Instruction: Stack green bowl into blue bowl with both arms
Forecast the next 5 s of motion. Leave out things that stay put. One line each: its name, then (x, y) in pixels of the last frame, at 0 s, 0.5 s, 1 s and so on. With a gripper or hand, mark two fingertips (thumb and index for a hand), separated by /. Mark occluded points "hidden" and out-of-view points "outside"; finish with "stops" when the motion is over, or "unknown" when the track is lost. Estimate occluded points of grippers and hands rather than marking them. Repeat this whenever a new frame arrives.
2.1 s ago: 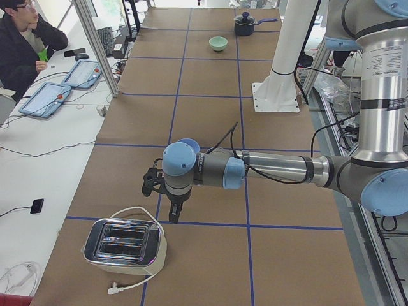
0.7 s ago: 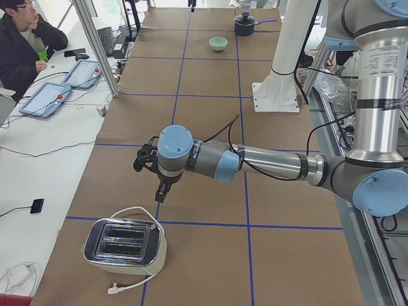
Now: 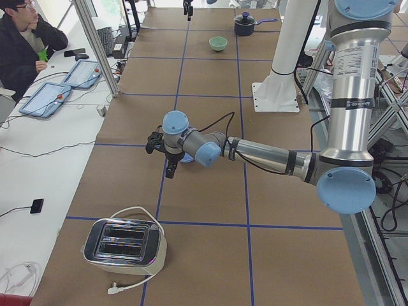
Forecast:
blue bowl: (186, 152) (186, 151) (185, 151) (185, 147) (185, 120) (188, 102) (194, 96) (200, 91) (200, 91) hidden hidden
hand on the left: (29, 26)/(34, 20) (29, 26)/(33, 17) (28, 25)/(32, 14) (27, 25)/(31, 12) (27, 25)/(31, 12) (28, 25)/(31, 13) (28, 26)/(32, 15) stops
robot's left gripper: (171, 176)/(178, 159) (177, 169)/(183, 154) (181, 168)/(185, 158) (184, 155)/(184, 155) (181, 126)/(181, 125) (192, 103)/(192, 103) (199, 98)/(199, 98) (200, 99)/(200, 99) (195, 100)/(197, 92) (180, 104)/(182, 91) (158, 132)/(164, 117)

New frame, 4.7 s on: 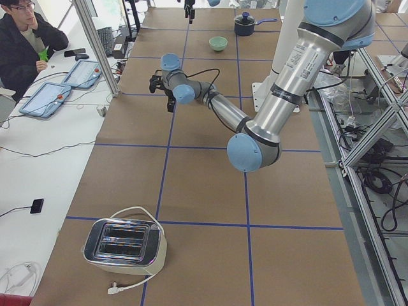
green bowl: (218, 43) (218, 43) (218, 43) (218, 43) (218, 43) (219, 43) (218, 43) (203, 49) (196, 60) (200, 74) (202, 83)
robot's left gripper: (171, 113)/(174, 99) (150, 151)/(160, 136) (156, 215)/(170, 196) (163, 230)/(177, 209) (167, 233)/(180, 212) (170, 234)/(183, 213) (170, 235)/(183, 213) (173, 235)/(183, 212) (181, 233)/(187, 209) stops
robot's right gripper: (191, 24)/(187, 18) (198, 25)/(193, 20) (207, 30)/(201, 26) (213, 35)/(208, 30) (215, 40)/(212, 37) (215, 40)/(215, 39) (215, 40)/(215, 39) (200, 45)/(200, 45) (196, 59)/(196, 59) (204, 74)/(204, 74) (204, 80)/(204, 79)

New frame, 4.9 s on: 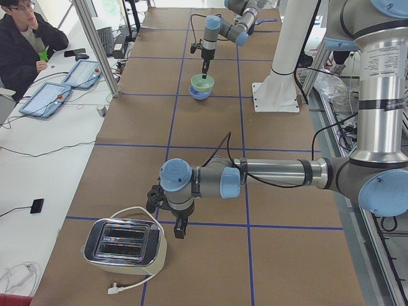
robot's left gripper: (183, 233)/(188, 210) (183, 234)/(188, 210) (183, 234)/(188, 210) (183, 234)/(188, 210) (183, 234)/(188, 211) (183, 234)/(188, 211) (183, 234)/(188, 211) (184, 233)/(188, 210) (184, 225)/(186, 202) (181, 221)/(184, 198) (183, 218)/(186, 195)
robot's right gripper: (204, 79)/(204, 79) (204, 80)/(204, 80) (202, 80)/(202, 80) (201, 81)/(201, 80) (201, 81)/(201, 81) (201, 82)/(201, 80) (197, 78)/(198, 73) (183, 59)/(184, 52) (175, 30)/(176, 24) (184, 9)/(185, 3) (198, 2)/outside

